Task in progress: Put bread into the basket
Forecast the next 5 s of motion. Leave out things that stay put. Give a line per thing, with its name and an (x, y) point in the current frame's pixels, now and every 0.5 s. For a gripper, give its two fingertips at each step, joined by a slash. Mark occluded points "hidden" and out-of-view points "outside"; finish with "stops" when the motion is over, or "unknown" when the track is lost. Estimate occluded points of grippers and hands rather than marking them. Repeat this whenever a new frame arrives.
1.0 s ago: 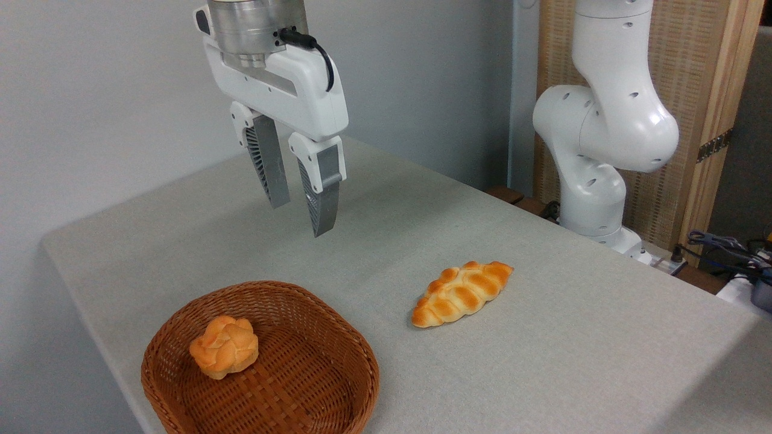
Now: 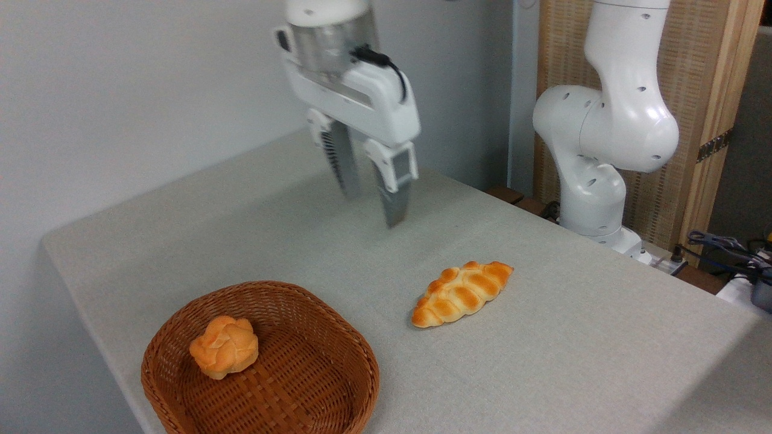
long braided bread: (462, 293) (462, 293) (462, 293) (462, 293) (462, 294) (463, 293) (449, 267) (372, 256) (285, 292) (263, 311) (265, 334)
robot gripper: (352, 198)/(396, 224) (421, 230)/(464, 260) (444, 266)/(485, 297) (445, 271)/(484, 300) (455, 281)/(481, 298) (458, 281)/(480, 296) (445, 251)/(466, 265) (372, 237)/(392, 251) (290, 272)/(305, 289) (269, 292)/(283, 312) (265, 290)/(280, 315)

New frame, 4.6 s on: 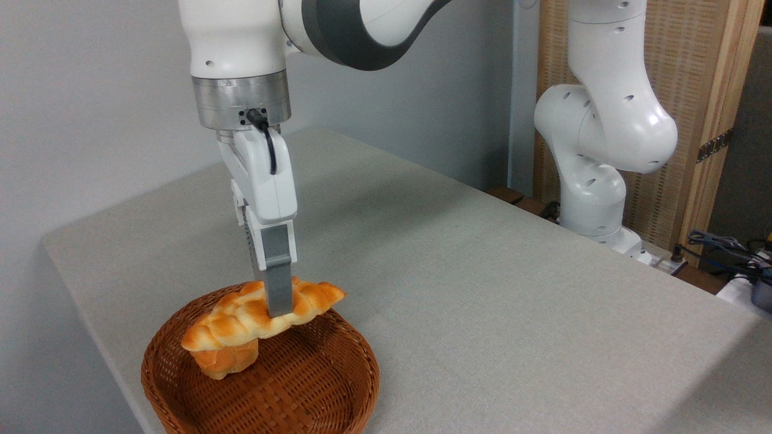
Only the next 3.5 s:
long braided bread: (262, 313) (266, 339) (271, 364) (274, 380) stops
robot gripper: (268, 295)/(281, 315) (264, 289)/(280, 315) (260, 282)/(278, 315) (282, 242)/(312, 275) (296, 197)/(340, 227) (289, 196)/(334, 223) (291, 206)/(334, 230) (289, 205)/(332, 229)

